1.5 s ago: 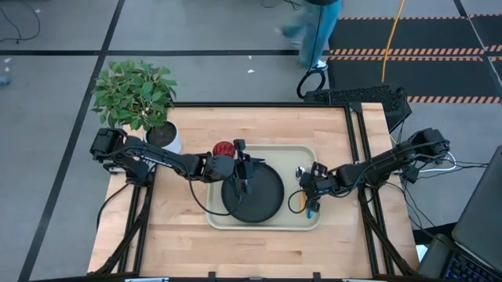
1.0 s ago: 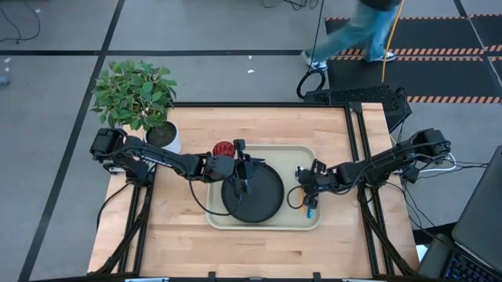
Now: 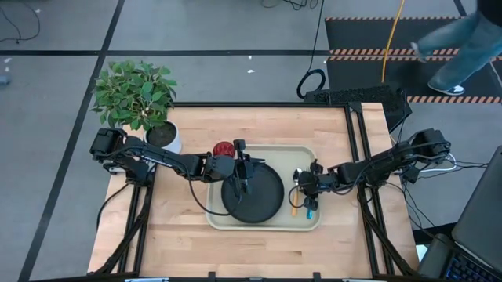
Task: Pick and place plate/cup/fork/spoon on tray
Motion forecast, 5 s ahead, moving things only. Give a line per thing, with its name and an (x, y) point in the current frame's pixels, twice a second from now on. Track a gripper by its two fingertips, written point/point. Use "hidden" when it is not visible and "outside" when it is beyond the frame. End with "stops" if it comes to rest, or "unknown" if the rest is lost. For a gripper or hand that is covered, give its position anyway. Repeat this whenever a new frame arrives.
robot's right gripper: (298, 190)/(299, 188) (296, 182)/(296, 179) (299, 170)/(299, 167) (299, 169)/(300, 166) (296, 170)/(297, 167) (295, 173)/(296, 170) (294, 173)/(294, 170) (289, 173)/(290, 170) (297, 176)/(299, 174) (289, 191)/(291, 190) (278, 173)/(278, 172)

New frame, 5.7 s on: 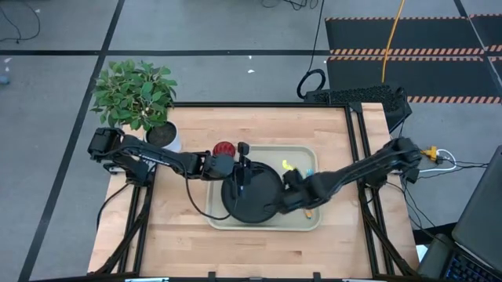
robot's left gripper: (265, 167)/(264, 170) (261, 163)/(261, 165) (261, 166)/(261, 169) (261, 175)/(260, 178) (260, 183)/(259, 185) (257, 188)/(256, 191) (254, 191)/(253, 194) (252, 197)/(251, 200) stops
robot's right gripper: (288, 190)/(291, 189) (293, 197)/(301, 193) (296, 199)/(302, 196) (296, 196)/(301, 194) (296, 197)/(301, 194) (297, 196)/(298, 196) (293, 197)/(293, 197) (293, 197)/(294, 197) (297, 197)/(297, 197) (299, 196)/(299, 196) (300, 194)/(300, 194)

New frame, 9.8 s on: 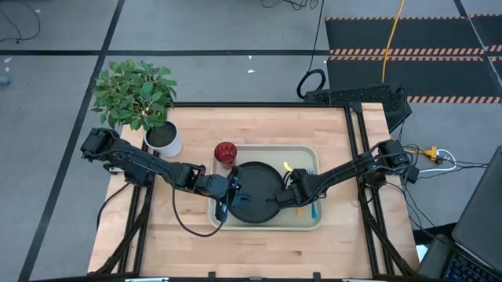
robot's left gripper: (251, 197)/(250, 200) (251, 197)/(250, 200) (251, 197)/(250, 200) (255, 187)/(254, 189) (257, 183)/(256, 185) (256, 183)/(255, 186) (256, 183)/(255, 186) (256, 172)/(255, 175) (219, 166)/(219, 169) (195, 165)/(195, 168) (197, 166)/(197, 168)
robot's right gripper: (294, 191)/(299, 191) (299, 188)/(305, 187) (291, 178)/(296, 177) (275, 187)/(279, 185) (276, 195)/(281, 192) (281, 195)/(285, 192) (281, 193)/(285, 190) (280, 179)/(283, 174) (303, 178)/(305, 172) (325, 176)/(325, 169) (334, 166)/(334, 160)

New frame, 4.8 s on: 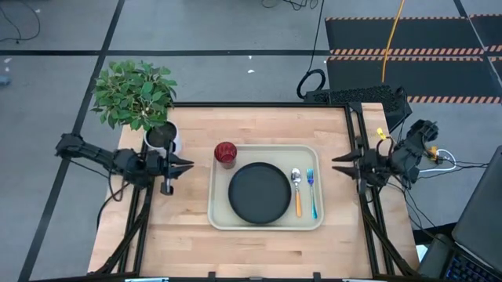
robot's left gripper: (194, 164)/(194, 167) (199, 168)/(198, 171) (201, 166)/(200, 168) (201, 162)/(201, 164) (201, 163)/(200, 165) (201, 163)/(201, 165) (201, 163)/(201, 165) (202, 164)/(201, 166) (202, 166)/(202, 168) (202, 163)/(202, 166) (203, 159)/(203, 161)
robot's right gripper: (333, 168)/(332, 162) (325, 174)/(325, 168) (323, 171)/(324, 165) (326, 171)/(326, 165) (324, 176)/(324, 170) (321, 172)/(320, 166) (314, 173)/(313, 167) (307, 169)/(307, 164) (311, 173)/(310, 167) stops

